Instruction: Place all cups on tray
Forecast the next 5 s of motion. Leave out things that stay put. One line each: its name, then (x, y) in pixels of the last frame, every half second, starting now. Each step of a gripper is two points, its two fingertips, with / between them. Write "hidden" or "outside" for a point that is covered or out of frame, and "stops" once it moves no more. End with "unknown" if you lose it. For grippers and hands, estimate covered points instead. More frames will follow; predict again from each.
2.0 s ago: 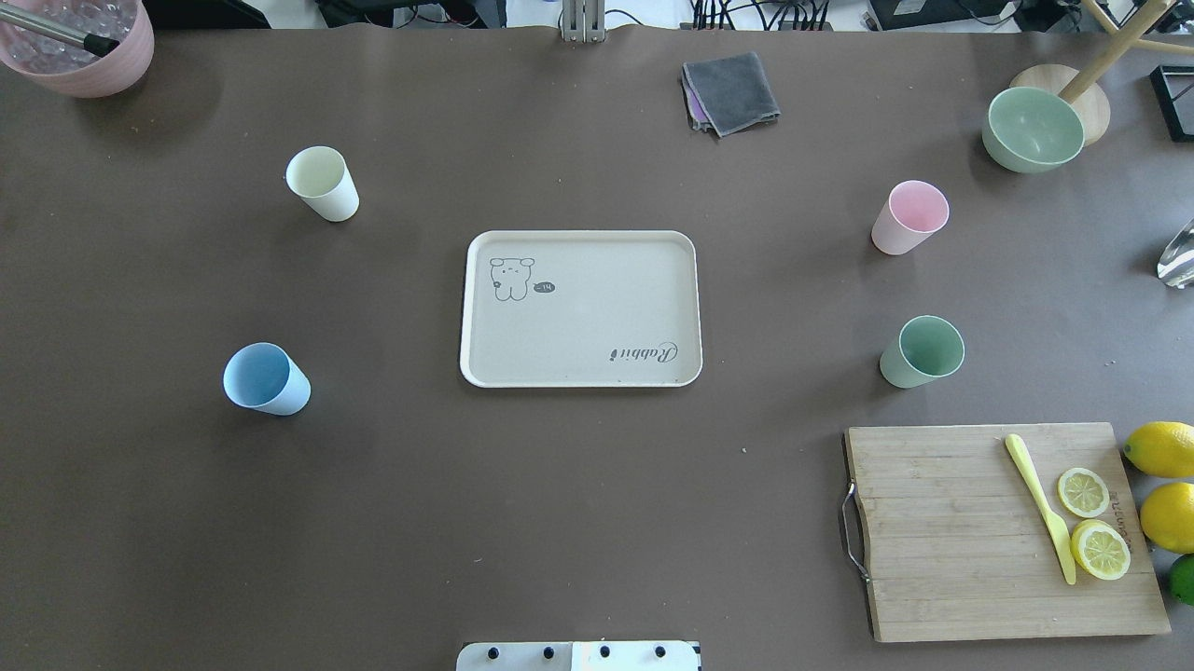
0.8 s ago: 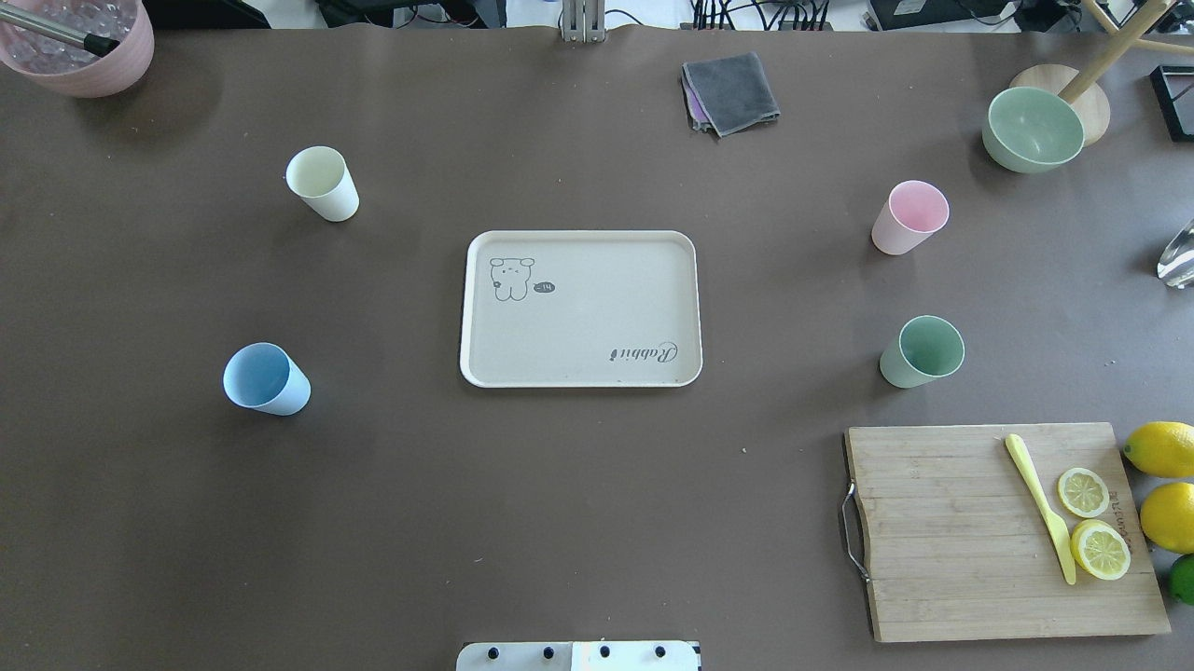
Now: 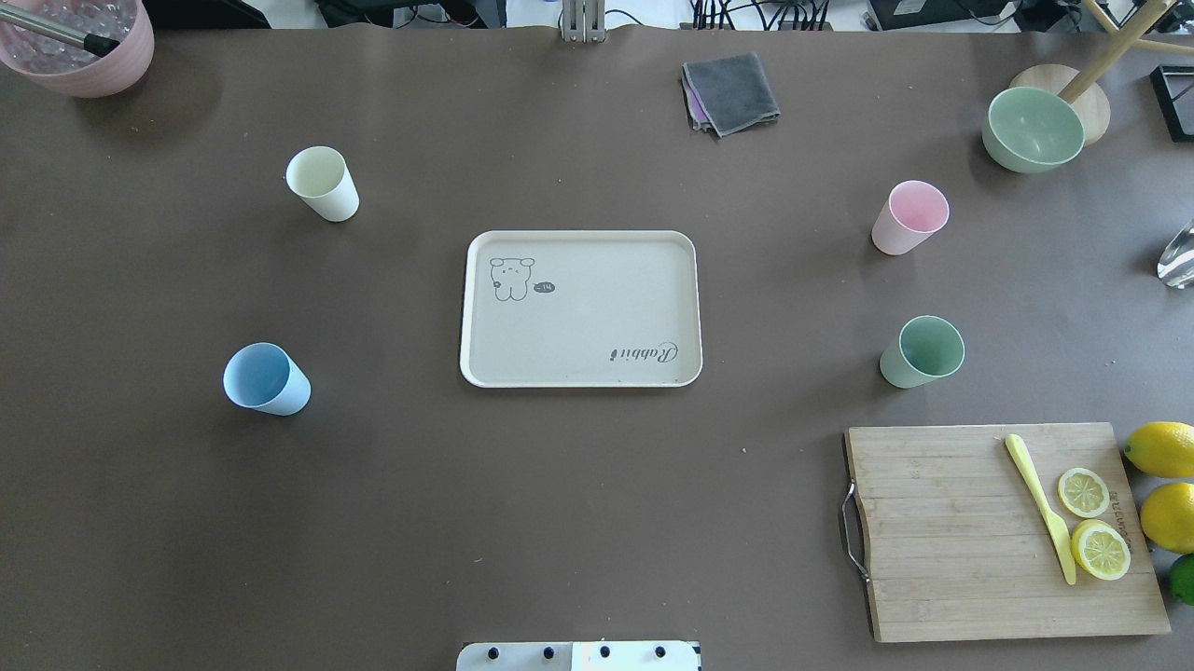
green cup: (922, 352) (922, 352) (922, 352) (922, 352) (920, 352) (913, 351) (806, 313) (710, 300) (659, 310) (639, 313) (634, 319)
robot's left gripper: outside outside outside outside outside outside (20, 305)/(95, 297) (149, 349)/(215, 341) (192, 370)/(250, 365) (206, 379)/(258, 374) (247, 390)/(256, 389)
robot's right gripper: outside (1186, 287)/outside (1027, 329)/(1092, 339) (951, 335)/(1010, 344) (923, 348)/(978, 355) (932, 357)/(946, 359) (841, 318)/(844, 319) (717, 311)/(719, 312) (673, 323)/(676, 324) (656, 314)/(668, 317) (659, 276)/(718, 295)

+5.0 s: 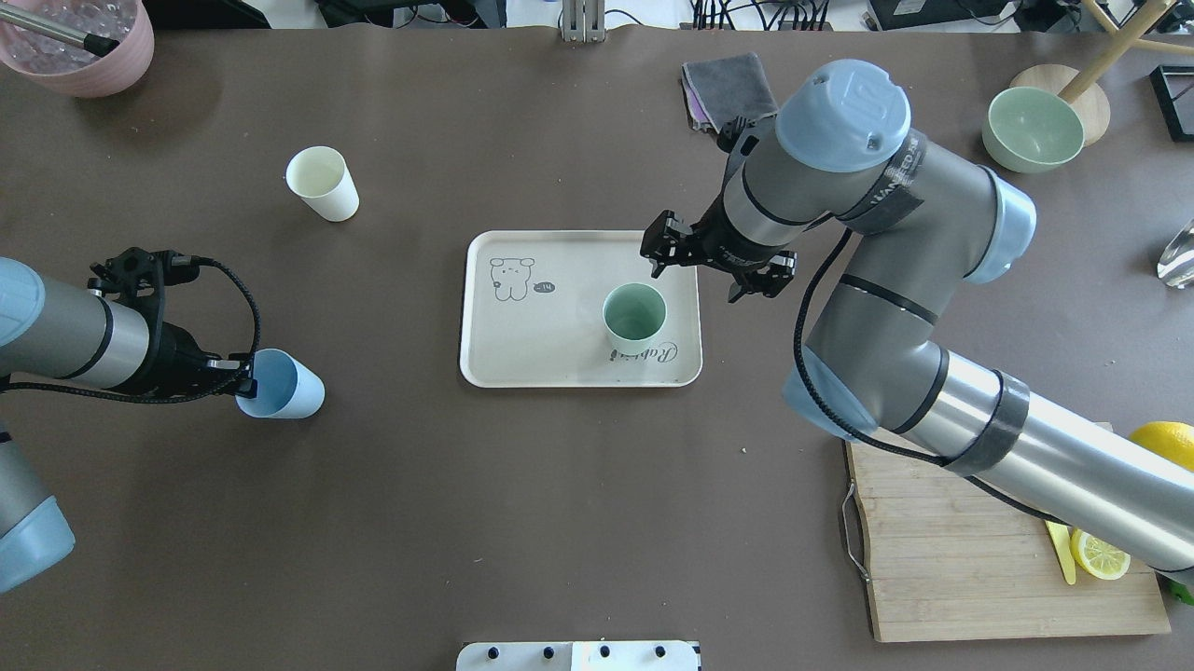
blue cup: (280, 384) (313, 369) (444, 307) (515, 323) stops
pink cup: hidden (910, 216) (910, 216) (910, 216) (910, 216) (900, 215) (809, 209) (716, 214) (626, 257) stops
robot's left gripper: (248, 390)/(256, 389) (313, 360)/(315, 359) (426, 307)/(428, 307) (484, 320)/(486, 320) (486, 328)/(509, 327) (432, 289)/(504, 285) (292, 219)/(366, 223) (227, 178)/(295, 182) (235, 150)/(300, 152) (246, 156)/(305, 157) (268, 185)/(312, 187)
robot's right gripper: (661, 274)/(723, 294) (797, 225)/(869, 246) (923, 199)/(995, 212) (954, 191)/(1025, 202) (919, 213)/(985, 223) (916, 236)/(945, 241) (879, 216)/(881, 217) (730, 227)/(733, 228) (652, 267)/(655, 268) (623, 241)/(651, 250) (631, 171)/(698, 200)

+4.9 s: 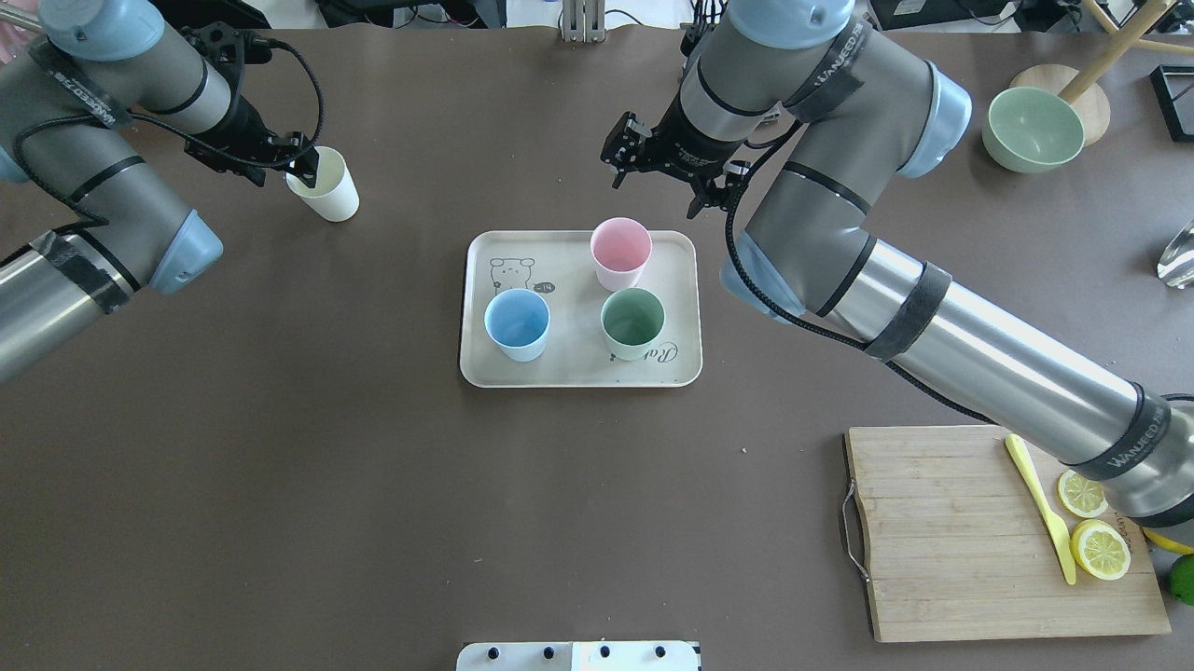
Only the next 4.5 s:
cream cup: (323, 183) (341, 173) (363, 173) (468, 223) (523, 250) stops
robot's left gripper: (261, 179)/(314, 181) (306, 184)/(307, 184) (418, 174)/(420, 174) (499, 227)/(501, 226) (452, 239)/(492, 237) (227, 173)/(312, 183) outside/(35, 173) outside outside outside
robot's right gripper: (623, 187)/(684, 212) (676, 155)/(744, 184) (777, 157)/(847, 177) (848, 158)/(918, 172) (880, 145)/(952, 161) (972, 143)/(1047, 154) (1146, 151)/outside outside outside outside

